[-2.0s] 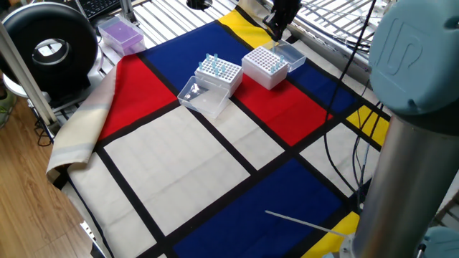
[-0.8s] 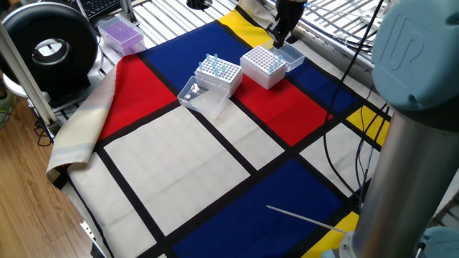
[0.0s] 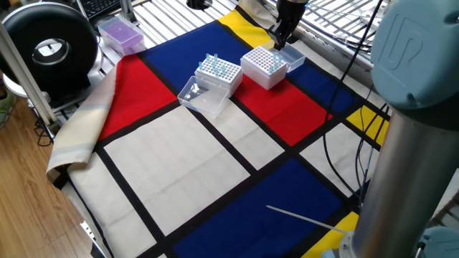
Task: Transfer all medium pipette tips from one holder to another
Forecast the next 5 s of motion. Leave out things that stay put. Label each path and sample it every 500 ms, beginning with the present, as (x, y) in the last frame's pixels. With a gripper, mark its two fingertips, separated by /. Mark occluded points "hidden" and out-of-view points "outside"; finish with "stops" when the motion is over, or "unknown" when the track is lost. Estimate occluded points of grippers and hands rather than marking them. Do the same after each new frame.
gripper: (276, 50)/(280, 46) (274, 50)/(280, 46) (262, 50)/(269, 45) (240, 51)/(247, 47) (223, 58)/(230, 54) (216, 64)/(223, 60) (216, 67)/(223, 62) (218, 67)/(224, 63) (220, 68)/(226, 64) stops

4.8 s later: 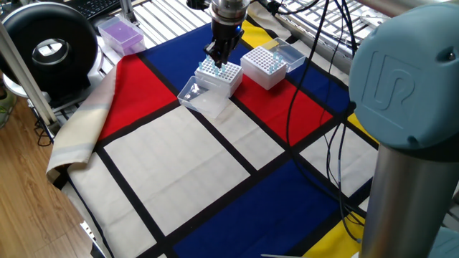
blue pipette tip: (222, 72) (222, 72) (222, 72) (222, 72) (221, 71) (221, 71) (221, 71) (227, 61) (244, 48) (262, 44) (270, 46)
gripper: (221, 68)/(227, 64) (221, 69)/(227, 65) (221, 69)/(227, 65) (221, 69)/(225, 67) (223, 68)/(224, 68) (222, 67)/(223, 66) (221, 63)/(221, 63) (223, 55)/(223, 55) (226, 50)/(227, 49) (238, 40)/(238, 40) (259, 37)/(260, 36)

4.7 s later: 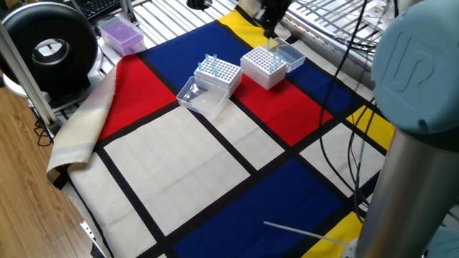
blue pipette tip: (268, 44) (270, 47) (273, 49) (273, 51) (270, 53) stops
gripper: (266, 37)/(267, 36) (275, 39)/(275, 39) (274, 42)/(274, 41) (271, 44)/(271, 43) (269, 45)/(270, 45) stops

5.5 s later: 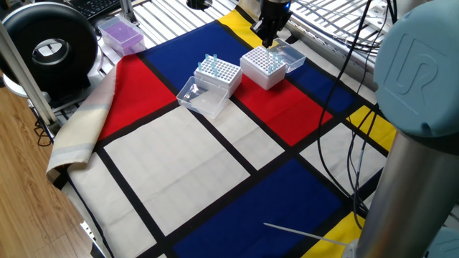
gripper: (265, 46)/(266, 45) (264, 46)/(265, 46) (264, 45)/(265, 45) (263, 47)/(264, 47) (260, 51)/(265, 48) (263, 54)/(269, 50) (261, 55)/(266, 51) (254, 54)/(259, 51) (241, 56)/(246, 53) (221, 59)/(227, 56) (210, 64)/(217, 60)

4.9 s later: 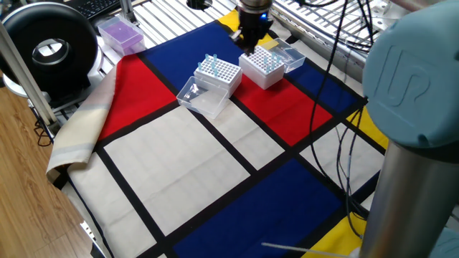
gripper: (231, 57)/(237, 54) (215, 61)/(222, 58) (208, 65)/(215, 61) (207, 67)/(213, 63) (208, 68)/(215, 64) stops

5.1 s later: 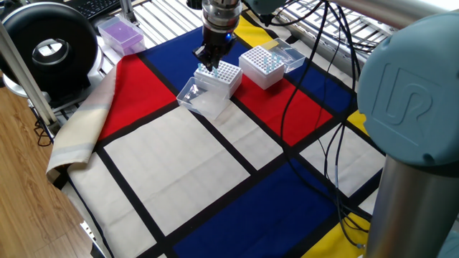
gripper: (209, 70)/(215, 67) (209, 69)/(216, 66) (209, 70)/(216, 66) (210, 71)/(217, 67) (212, 72)/(218, 68) (213, 71)/(218, 69) (214, 70)/(215, 70) (213, 69)/(214, 69) (211, 65)/(212, 65) (212, 57)/(212, 57) (217, 50)/(217, 50)

